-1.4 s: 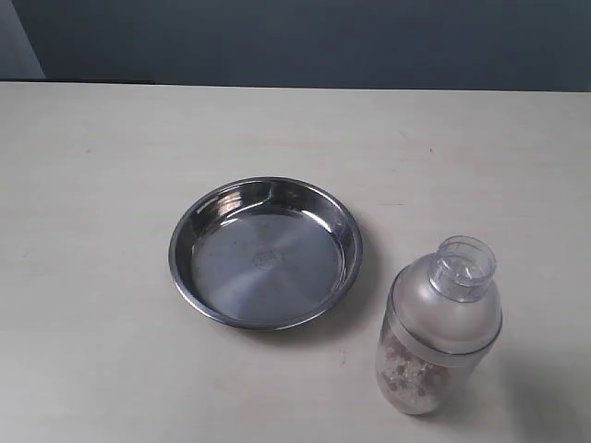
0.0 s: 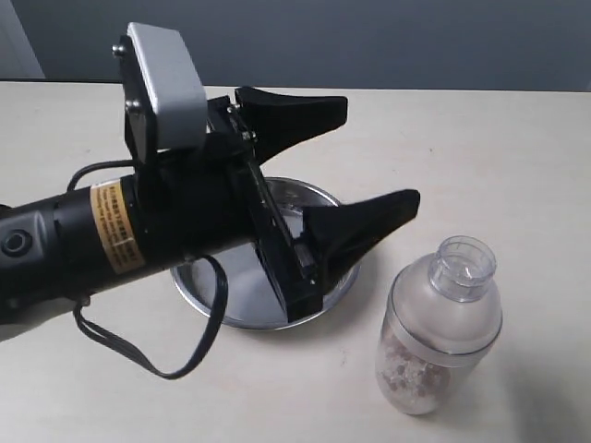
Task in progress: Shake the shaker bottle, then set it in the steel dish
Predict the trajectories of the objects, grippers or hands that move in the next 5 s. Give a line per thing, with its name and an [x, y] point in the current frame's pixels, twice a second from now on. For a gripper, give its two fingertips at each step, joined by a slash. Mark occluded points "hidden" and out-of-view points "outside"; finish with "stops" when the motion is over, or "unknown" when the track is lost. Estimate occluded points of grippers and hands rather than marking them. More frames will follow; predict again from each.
clear plastic shaker bottle: [438, 327] [438, 325] [439, 323] [441, 323] [445, 325] [450, 327] [452, 323] [453, 320] [458, 261] [303, 23] [268, 114]
robot's left gripper: [353, 91]/[425, 172] [395, 150]/[467, 251] [428, 212]/[487, 309] [449, 262]/[495, 362] [458, 281]/[497, 380] [481, 299]/[517, 402] [486, 298]/[521, 386] [485, 298]/[521, 383] [476, 239]/[529, 316] outside [262, 35]/[336, 58]

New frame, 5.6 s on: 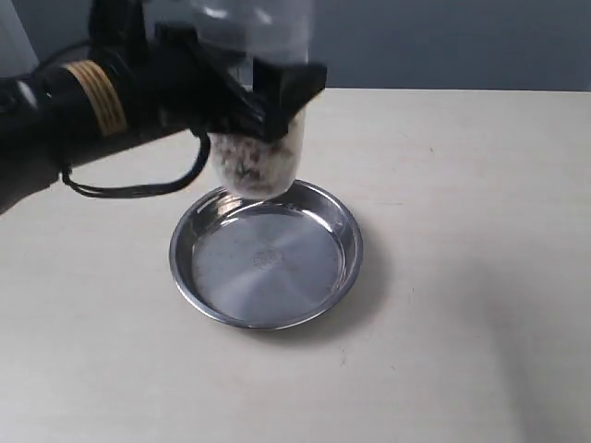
clear plastic shaker bottle: [256, 69] [267, 127] [258, 141] [271, 122] [271, 122] [272, 103] [270, 107] [257, 178] [259, 148] [259, 103] [257, 82]
robot's left gripper: [262, 47]/[336, 69] [270, 121]/[335, 147] [262, 103]/[330, 130] outside/[354, 16] outside [275, 54]/[349, 76] [262, 147]/[325, 171] [258, 94]/[327, 120] [264, 48]/[337, 66] [265, 55]/[338, 75] [259, 159]/[320, 183]

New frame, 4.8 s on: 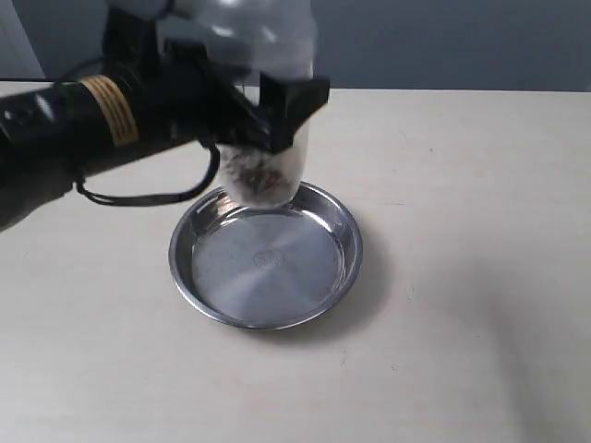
clear plastic shaker bottle: [261, 77] [251, 89] [249, 131] [259, 79] [270, 28] [265, 54] [259, 121] [247, 147] [246, 155] [283, 136] [299, 78]
robot's left gripper: [263, 62]/[335, 84] [262, 84]/[331, 107] [248, 115]/[315, 140] [256, 140]/[321, 170] [269, 16]/[350, 39] outside/[353, 6] [284, 132]/[346, 157] [225, 118]/[294, 129] [275, 73]/[349, 104] outside/[374, 28] [311, 56]/[389, 83]

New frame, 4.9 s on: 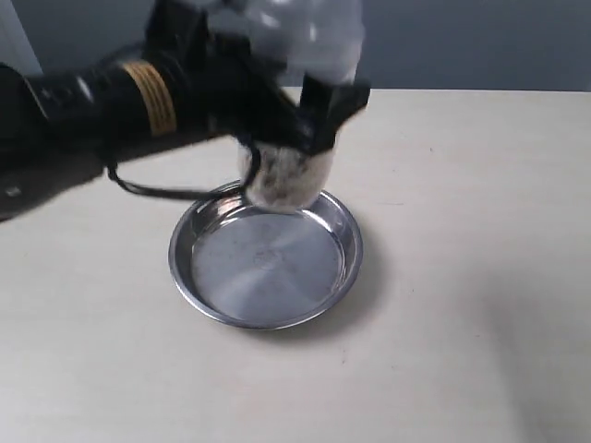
clear plastic shaker bottle: [297, 81] [305, 66] [313, 45] [314, 83] [310, 130] [319, 39] [313, 92] [308, 74] [296, 137] [293, 143] [287, 76]
robot's left gripper: [305, 39]/[386, 67] outside/[406, 13] [312, 114]/[384, 149] [311, 115]/[384, 135] [322, 34]/[403, 61] [323, 10]/[408, 37] [320, 58]/[397, 85] [306, 118]/[375, 147] [296, 60]/[371, 85] [303, 30]/[382, 54] [289, 77]/[362, 106]

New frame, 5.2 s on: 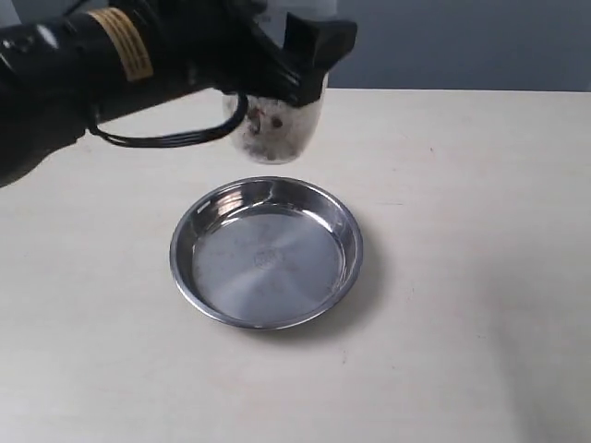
clear plastic shaker bottle: [283, 39] [294, 70] [292, 64] [290, 57] [288, 51] [280, 121] [283, 166] [284, 173] [286, 181] [290, 186] [286, 190]
robot's left gripper: outside/[367, 29] [289, 30]/[367, 56] [284, 72]/[357, 98] [286, 97]/[355, 128] [289, 22]/[368, 47] [276, 99]/[337, 127] [276, 140]/[330, 165] [263, 151]/[318, 171] [278, 157]/[331, 183] [279, 149]/[342, 180] [267, 100]/[334, 132]

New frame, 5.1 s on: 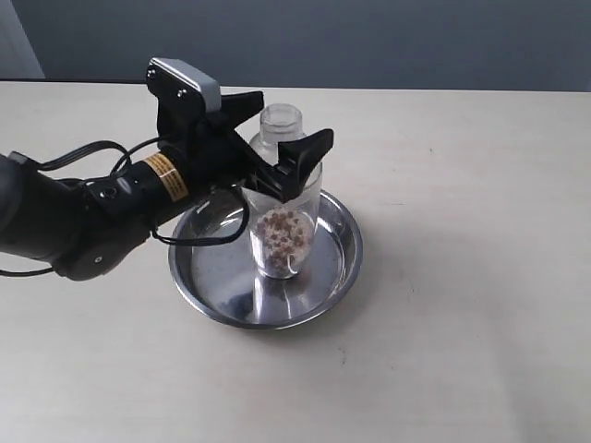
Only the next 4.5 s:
robot's left gripper: [264, 89]/[332, 121] [250, 22]/[329, 57] outside outside outside outside outside outside stops

